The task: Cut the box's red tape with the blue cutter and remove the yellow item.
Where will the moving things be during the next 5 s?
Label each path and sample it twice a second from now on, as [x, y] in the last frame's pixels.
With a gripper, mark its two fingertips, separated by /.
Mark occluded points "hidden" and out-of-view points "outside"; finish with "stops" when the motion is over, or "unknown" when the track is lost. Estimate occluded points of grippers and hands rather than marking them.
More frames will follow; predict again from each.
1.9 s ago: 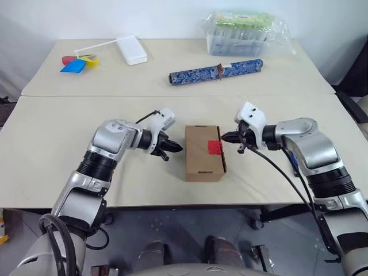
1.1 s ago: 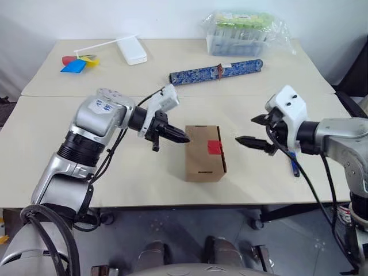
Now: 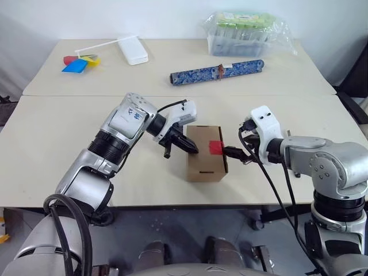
right gripper: [222, 150]/[241, 139] [227, 152]/[243, 137] [232, 159]/[246, 142] [242, 162]/[256, 148] [243, 156]/[255, 151] [231, 157]/[236, 161] [229, 159]/[236, 165] [225, 162]/[231, 166] [222, 164]/[225, 166] [223, 163]/[226, 164] [226, 157]/[228, 157]

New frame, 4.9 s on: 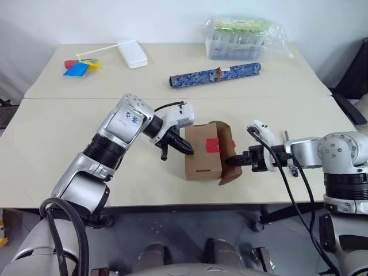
brown cardboard box with red tape: [211, 152] [212, 140] [210, 137] [207, 137] [206, 138] [207, 141] [209, 146] [208, 148] [208, 150] [207, 148] [206, 147]
yellow and white egg-shaped toy: hidden hidden hidden hidden hidden [182, 144] [186, 148] [192, 148] [197, 149] [190, 152] [184, 154]
left gripper: [194, 154]/[193, 152] [188, 151]/[187, 150] [183, 145]/[182, 144] [185, 133]/[184, 132] [190, 146]/[189, 144] [174, 147]/[173, 146] [170, 149]/[169, 147] [180, 138]/[178, 137] [189, 147]/[188, 145] [182, 152]/[181, 150] [171, 159]/[169, 158]
right gripper: [225, 161]/[228, 161] [226, 142]/[229, 142] [219, 139]/[222, 139] [218, 139]/[221, 139] [223, 140]/[226, 140] [236, 144]/[239, 144] [238, 147]/[241, 147] [235, 148]/[238, 147] [232, 148]/[235, 148] [234, 146]/[237, 146] [236, 144]/[239, 144]

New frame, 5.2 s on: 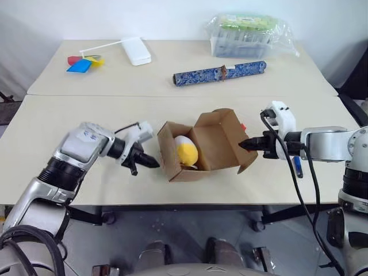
brown cardboard box with red tape: [206, 146] [206, 144] [210, 145] [210, 143] [209, 145] [208, 147] [209, 147] [215, 145] [218, 144] stops
yellow and white egg-shaped toy: [185, 151] [182, 146] hidden hidden hidden [188, 150] [190, 149] [193, 149] stops
left gripper: [160, 166]/[159, 164] [166, 162]/[165, 160] [166, 115]/[164, 113] [189, 140]/[187, 138] [181, 148]/[180, 147] [173, 157]/[172, 155] [172, 160]/[171, 158] [175, 159]/[173, 157] [177, 160]/[176, 158] [168, 144]/[162, 134] [175, 137]/[168, 118]
right gripper: [238, 144]/[241, 144] [235, 147]/[238, 147] [235, 145]/[238, 145] [235, 143]/[237, 143] [234, 148]/[237, 148] [233, 153]/[236, 153] [234, 153]/[240, 151] [239, 150]/[254, 142] [249, 141]/[269, 127] [257, 133]/[275, 115] [255, 138]/[271, 117]

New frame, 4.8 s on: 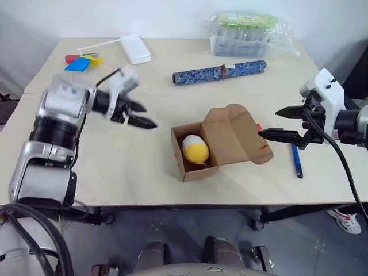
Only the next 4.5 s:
brown cardboard box with red tape: [217, 143] [218, 144] [222, 147] [223, 151] [219, 149] [215, 148] stops
yellow and white egg-shaped toy: [195, 150] [195, 150] [197, 151] [197, 149] [169, 127] [141, 105] [125, 110] [131, 106] [138, 102] [145, 98]
left gripper: [157, 126]/[147, 110] [193, 151]/[192, 129] [193, 159]/[197, 140] [195, 151]/[196, 141] [168, 130]/[168, 122] [141, 108]/[139, 102] [124, 114]/[118, 107] [125, 114]/[112, 102] [126, 113]/[106, 97] [127, 148]/[110, 128]
right gripper: [258, 133]/[275, 113] [251, 146]/[266, 123] [244, 156]/[261, 131] [247, 155]/[264, 131] [245, 141]/[262, 114] [244, 126]/[260, 98] [241, 118]/[254, 89] [242, 122]/[253, 95] [244, 127]/[253, 100] [258, 137]/[267, 113]

